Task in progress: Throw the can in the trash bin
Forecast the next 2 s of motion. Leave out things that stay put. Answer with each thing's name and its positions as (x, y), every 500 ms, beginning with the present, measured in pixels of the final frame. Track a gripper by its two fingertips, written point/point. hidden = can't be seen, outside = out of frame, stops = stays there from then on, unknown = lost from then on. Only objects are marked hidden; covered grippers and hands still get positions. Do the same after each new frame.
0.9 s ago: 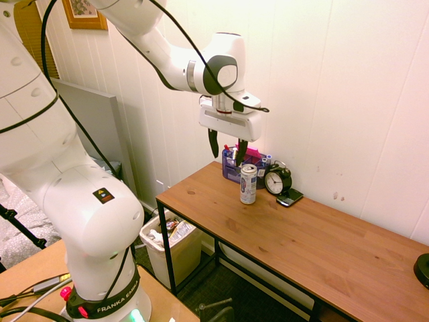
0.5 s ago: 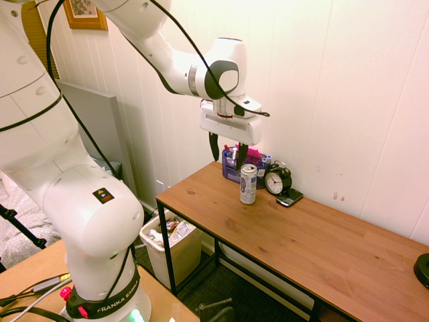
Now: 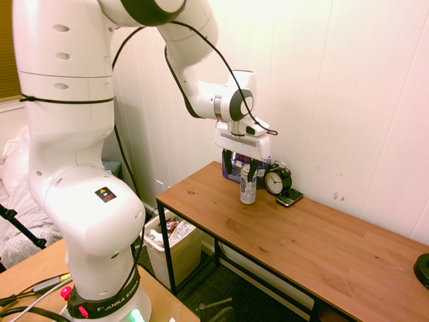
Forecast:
white and blue drink can: (248, 184) (247, 183) (246, 182) (198, 171) (157, 161)
gripper: (249, 181)/(231, 173) (254, 182)/(237, 176) (253, 181)/(240, 176) (213, 160)/(204, 157) (159, 165)/(150, 163)

